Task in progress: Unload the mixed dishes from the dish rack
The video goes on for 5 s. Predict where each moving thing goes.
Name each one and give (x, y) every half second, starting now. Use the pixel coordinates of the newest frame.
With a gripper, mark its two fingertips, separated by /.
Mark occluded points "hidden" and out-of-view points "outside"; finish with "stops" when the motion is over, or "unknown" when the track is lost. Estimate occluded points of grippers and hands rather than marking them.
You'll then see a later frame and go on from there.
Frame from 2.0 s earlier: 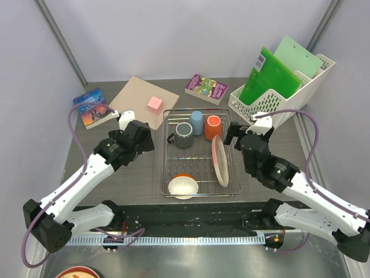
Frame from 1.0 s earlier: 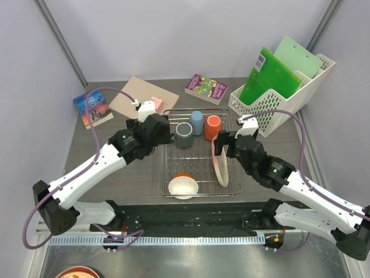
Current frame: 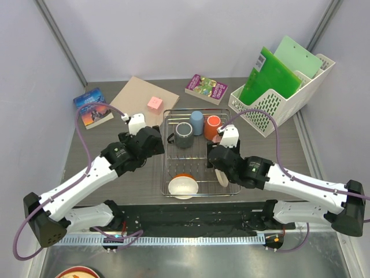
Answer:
pink and cream plate: (220, 160) (221, 160) (222, 160) (222, 156) (218, 145) (211, 139) (203, 141) (190, 151) (184, 153) (183, 151) (188, 150)
robot's left gripper: (136, 148)/(158, 143) (136, 151)/(158, 147) (137, 151)/(159, 146) (137, 151)/(159, 147) (138, 147)/(160, 142) (135, 133)/(157, 128) (147, 127)/(169, 127) (151, 123)/(172, 126) (160, 130)/(179, 133) (170, 135)/(178, 136) (174, 129)/(174, 129)
robot's right gripper: (209, 155)/(226, 153) (215, 156)/(221, 155) (219, 156)/(223, 155) (218, 152)/(223, 151) (213, 141)/(217, 139) (206, 146)/(209, 143) (198, 149)/(199, 147) (184, 164)/(185, 162) (179, 167)/(180, 164) (179, 164)/(179, 162) (182, 162)/(183, 159)

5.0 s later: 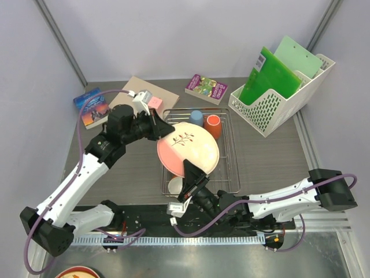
pink and cream plate: (188, 150) (191, 149) (191, 151) (186, 151) (172, 133) (150, 117) (134, 123) (127, 133) (126, 137) (127, 137) (134, 137)
robot's left gripper: (174, 129)/(175, 129) (180, 135)/(182, 135) (181, 135)/(182, 135) (174, 134)/(175, 134) (158, 114)/(158, 113) (135, 107)/(136, 106) (105, 121)/(106, 119) (109, 134)/(110, 131) (112, 137)/(113, 134) (113, 139)/(113, 136) (119, 142)/(120, 138)
robot's right gripper: (182, 162)/(183, 159) (186, 161)/(187, 159) (186, 163)/(188, 159) (180, 168)/(186, 156) (183, 161)/(202, 145) (232, 137)/(256, 129) (221, 151)/(244, 141) (219, 156)/(240, 146) (217, 159)/(238, 149) (215, 162)/(236, 152) (213, 164)/(234, 155)

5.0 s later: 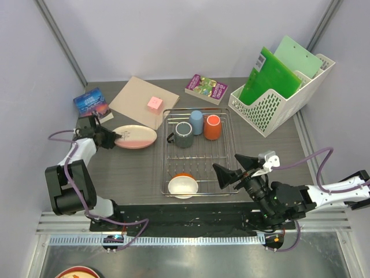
pink and cream plate: (134, 137) (136, 142) (138, 147) stops
robot's left gripper: (118, 142)/(120, 138) (120, 167)/(124, 160) (111, 157)/(122, 143) (134, 144)/(152, 137) (174, 153)/(190, 170) (180, 160)/(189, 179) (182, 171)/(187, 187) (184, 173)/(185, 177) (183, 174)/(183, 175) stops
robot's right gripper: (213, 164)/(234, 155) (214, 165)/(235, 156) (211, 167)/(232, 157) (200, 164)/(224, 153) (211, 149)/(236, 141) (213, 149)/(238, 142) (214, 152)/(239, 145) (216, 153)/(241, 147) (213, 154)/(238, 148) (223, 139)/(247, 144) (235, 143)/(249, 147)

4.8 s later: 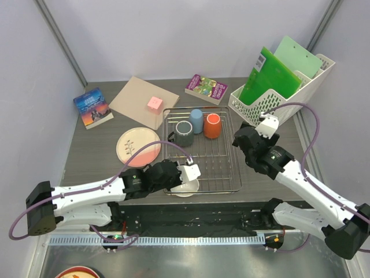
orange and white bowl: (184, 184) (184, 184) (186, 181) (188, 177) (191, 171) (183, 156) (148, 129) (143, 139) (137, 143) stops
wire dish rack: (201, 151) (201, 151) (198, 149) (194, 147) (193, 147) (194, 147) (200, 151) (201, 152) (201, 151) (200, 150) (195, 148)
blue cup: (197, 122) (197, 122) (196, 120) (195, 118) (194, 118) (196, 118) (203, 121) (204, 122) (204, 122) (203, 121) (200, 119)
orange mug: (213, 126) (213, 126) (211, 125) (210, 124) (210, 123) (211, 124) (218, 128) (219, 129) (219, 128) (218, 128) (215, 126)
robot's left gripper: (181, 174)/(182, 175) (181, 174)/(181, 175) (181, 171)/(182, 172) (182, 166)/(183, 167) (182, 162)/(183, 162) (173, 140)/(173, 141) (134, 133)/(135, 133) (133, 147)/(133, 147) (127, 150)/(128, 150) (120, 153)/(132, 143) (129, 130)/(147, 121)
robot's right gripper: (241, 137)/(261, 145) (230, 146)/(240, 148) (233, 150)/(233, 150) (230, 149)/(231, 149) (229, 148)/(230, 149) (230, 149)/(230, 149) (238, 156)/(238, 156) (238, 156)/(239, 156) (237, 155)/(238, 155) (236, 154)/(237, 154) (227, 155)/(241, 155)

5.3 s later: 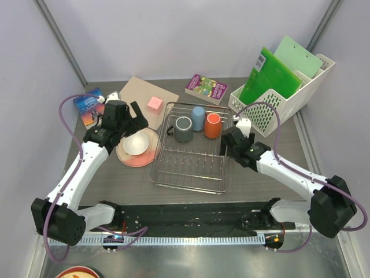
robot's left gripper: (128, 130)/(146, 121) (133, 131)/(152, 123) (134, 135)/(154, 128) (152, 125)/(171, 126) (169, 117)/(179, 126) (171, 124)/(178, 136) (172, 130)/(175, 134) (173, 132)/(175, 134) (174, 131)/(177, 136) (175, 136)/(176, 137) (171, 133)/(173, 134)
robot's right gripper: (225, 149)/(243, 150) (222, 131)/(241, 133) (210, 126)/(227, 125) (210, 118)/(227, 119) (211, 129)/(227, 131) (215, 131)/(230, 133) (217, 137)/(232, 138) (217, 139)/(232, 141) stops

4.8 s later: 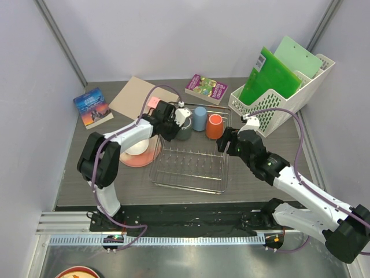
dark gray mug: (183, 127) (182, 116) (189, 102) (193, 111) (191, 109) (194, 114) (201, 116) (235, 127) (253, 135) (249, 138) (245, 140)
robot's left gripper: (173, 135)/(174, 137) (173, 124)/(174, 126) (187, 112)/(189, 113) (196, 128)/(196, 128) (195, 128)/(195, 128) (198, 133)/(197, 133) (194, 131)/(196, 131) (168, 132)/(181, 126) (153, 138)/(166, 130) (155, 144)/(167, 137) (154, 148)/(168, 139)
robot's right gripper: (218, 141)/(233, 142) (218, 141)/(233, 142) (218, 132)/(234, 133) (215, 124)/(225, 124) (209, 121)/(216, 119) (195, 109)/(203, 107) (207, 110)/(209, 110) (254, 116)/(257, 117) (267, 139)/(270, 140) (256, 143)/(258, 145) (252, 144)/(256, 147)

